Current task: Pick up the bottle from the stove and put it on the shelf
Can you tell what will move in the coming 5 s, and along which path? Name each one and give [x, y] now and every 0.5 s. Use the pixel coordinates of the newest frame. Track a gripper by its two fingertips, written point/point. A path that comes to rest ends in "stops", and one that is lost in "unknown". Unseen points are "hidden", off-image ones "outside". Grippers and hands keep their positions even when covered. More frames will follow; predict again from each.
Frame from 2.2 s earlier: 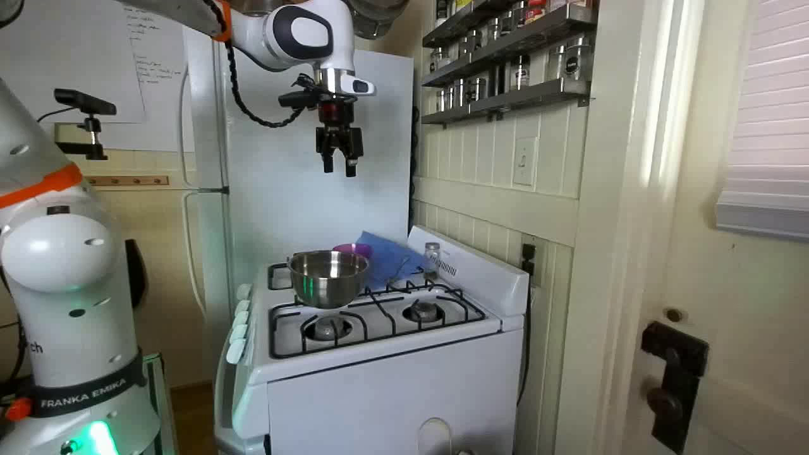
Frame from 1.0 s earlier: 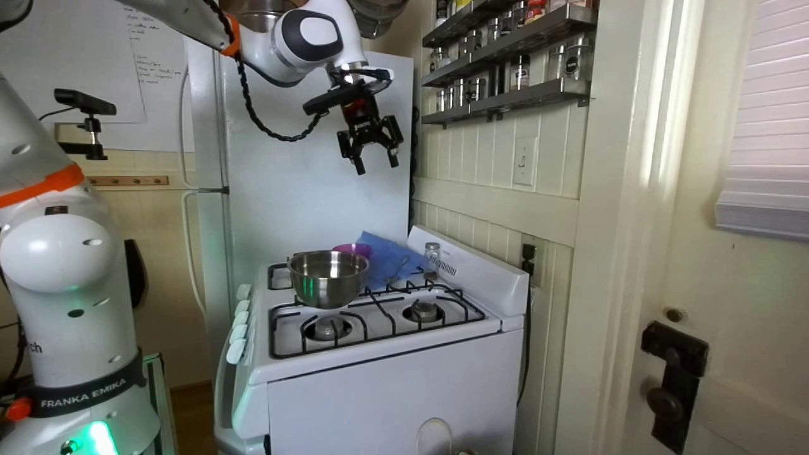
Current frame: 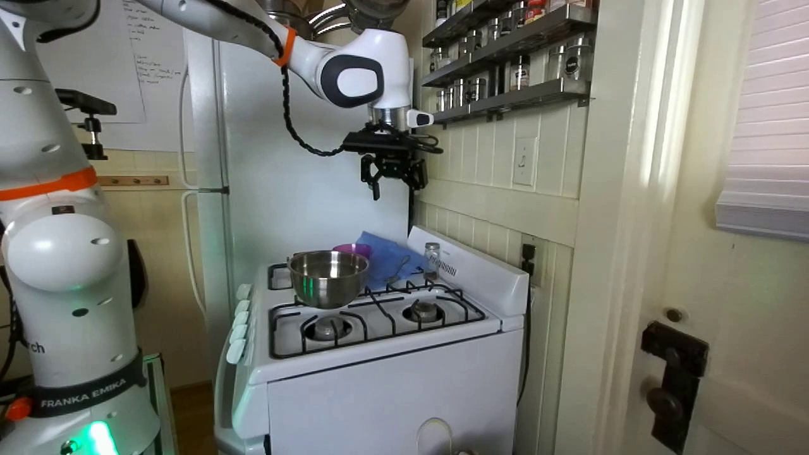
gripper: [412, 204]/[378, 200] [422, 221]/[388, 216] [438, 242]/[407, 241] [440, 244]/[410, 244] [441, 241]/[413, 244] [438, 241]/[409, 243] [442, 250]/[412, 248] [442, 262]/[411, 260] stops

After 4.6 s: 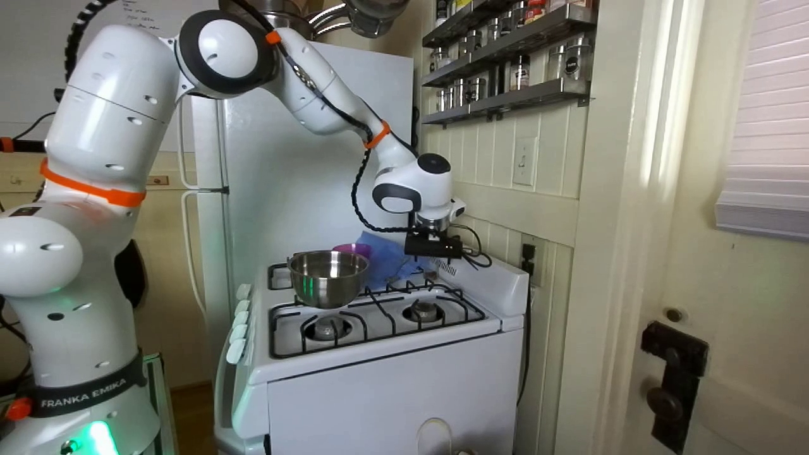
clear glass spice bottle with silver lid: [432, 260] [432, 260] [432, 260] [431, 260] [431, 258] [429, 254] [428, 249] [432, 247] [440, 247] [456, 256] [452, 243]
gripper: [447, 262]/[417, 260] [443, 264]/[414, 262] [446, 264]/[418, 262] [445, 264]/[420, 262] [443, 264]/[421, 263] [436, 263]/[422, 263] [437, 260]/[422, 259] [437, 243]/[423, 241] [446, 245]/[434, 242] [467, 264]/[458, 260] [461, 252]/[457, 247]

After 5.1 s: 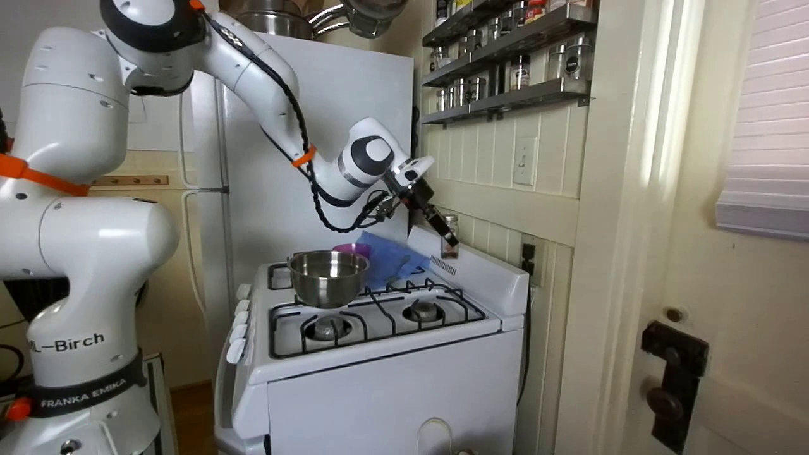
clear glass spice bottle with silver lid: [450, 238] [440, 222] [447, 183] [456, 142] [453, 122] [449, 101] [460, 70] [458, 76] [460, 78] [464, 78] [468, 79]
gripper: [455, 246]/[452, 242] [442, 224]/[439, 222] [457, 196]/[453, 196] [468, 135]/[462, 137] [462, 110]/[456, 111] [459, 103]/[453, 105] [471, 65]/[464, 69] [470, 73]/[461, 77] [472, 76]/[463, 80] [475, 73]/[466, 77] [480, 73]/[471, 78]

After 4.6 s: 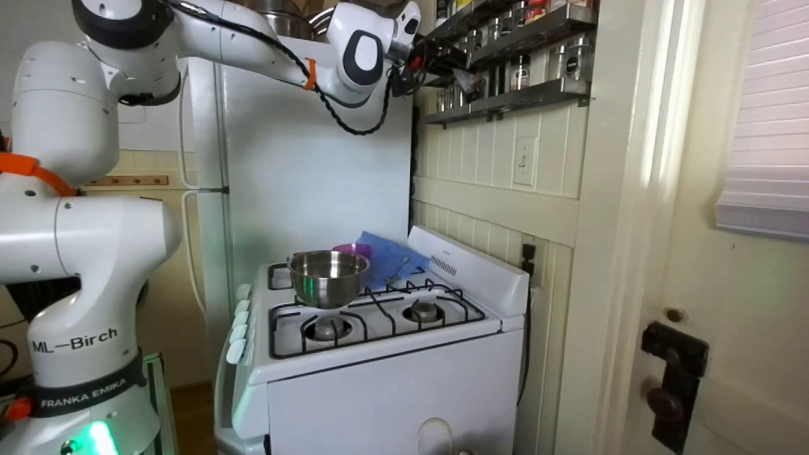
clear glass spice bottle with silver lid: [465, 78] [468, 80] [471, 81] [474, 82] [475, 82] [476, 82] [481, 81] [484, 79] [481, 83] stops
gripper: [476, 72]/[467, 77] [481, 74]/[472, 79] [485, 78]/[475, 83] [489, 81]/[479, 86] [489, 80]/[479, 85] [491, 79]/[481, 84] [495, 79]/[485, 82] [501, 76]/[492, 79] [500, 77]/[491, 81] [491, 89]/[482, 93] [495, 81]/[486, 86]

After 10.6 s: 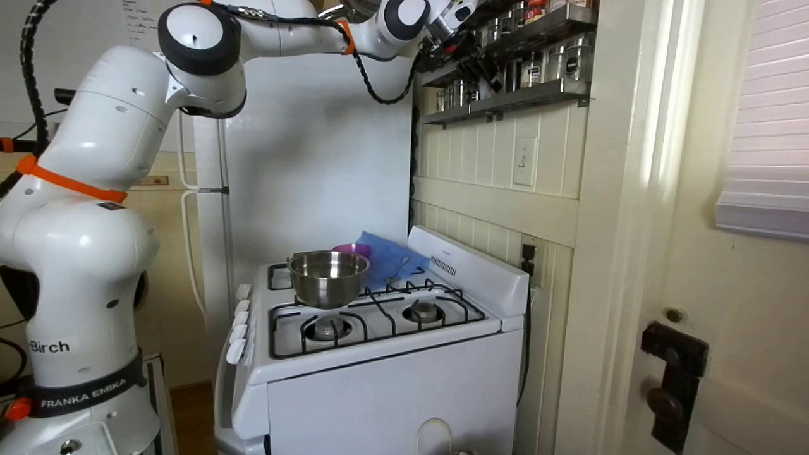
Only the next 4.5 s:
gripper: [499, 89]/[490, 91] [499, 89]/[490, 91] [503, 89]/[488, 92] [505, 87]/[486, 92] [501, 88]/[483, 92] [498, 87]/[480, 93] [498, 86]/[480, 94] [489, 87]/[472, 96] [481, 86]/[467, 97] [468, 92]/[455, 103]

